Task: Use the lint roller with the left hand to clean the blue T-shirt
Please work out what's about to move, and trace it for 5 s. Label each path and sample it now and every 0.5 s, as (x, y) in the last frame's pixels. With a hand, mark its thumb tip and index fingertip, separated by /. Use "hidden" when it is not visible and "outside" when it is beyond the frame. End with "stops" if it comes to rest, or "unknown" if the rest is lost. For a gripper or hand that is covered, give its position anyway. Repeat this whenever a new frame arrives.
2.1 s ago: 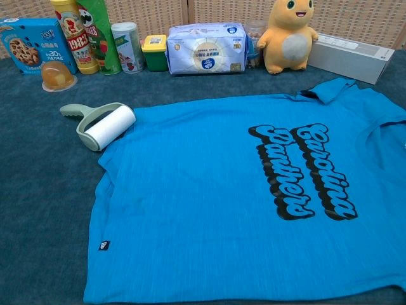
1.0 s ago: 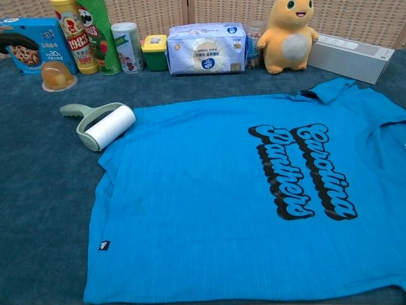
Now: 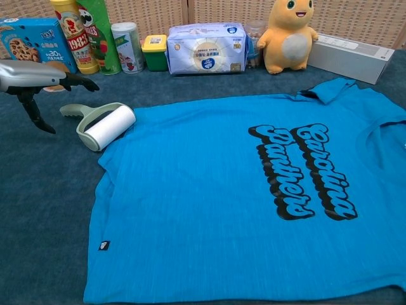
green-handled lint roller: (101, 123) (100, 124) (95, 125) (93, 124) (93, 121) (93, 119) (92, 117) (94, 109) (105, 100) (131, 109) (146, 117)
robot hand: (55, 133)/(99, 90) (61, 137)/(98, 107) (65, 138)/(100, 106) (71, 139)/(99, 105) (80, 135)/(100, 104) (82, 129)/(97, 104) (83, 117)/(93, 103) (84, 108)/(93, 96) (96, 101)/(103, 87) (121, 108)/(128, 95) (136, 116)/(141, 102)

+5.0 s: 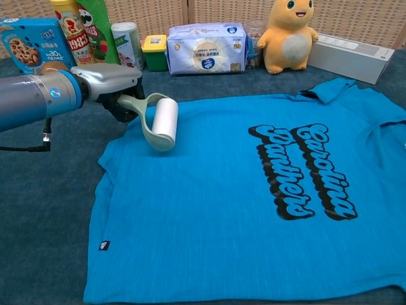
green-handled lint roller: (146, 117) (159, 124) (183, 124) (212, 123) (234, 123) (249, 123) (242, 124) (194, 122) (151, 121) (134, 124) (129, 129)
robot hand: (136, 116)/(141, 102) (148, 123)/(152, 109) (170, 123)/(174, 109) (197, 122)/(203, 107) (217, 123)/(224, 108) (229, 124)/(237, 108) (222, 124)/(231, 108) (177, 122)/(184, 106) (136, 119)/(143, 105) (117, 128)/(134, 103) (104, 137)/(140, 90)

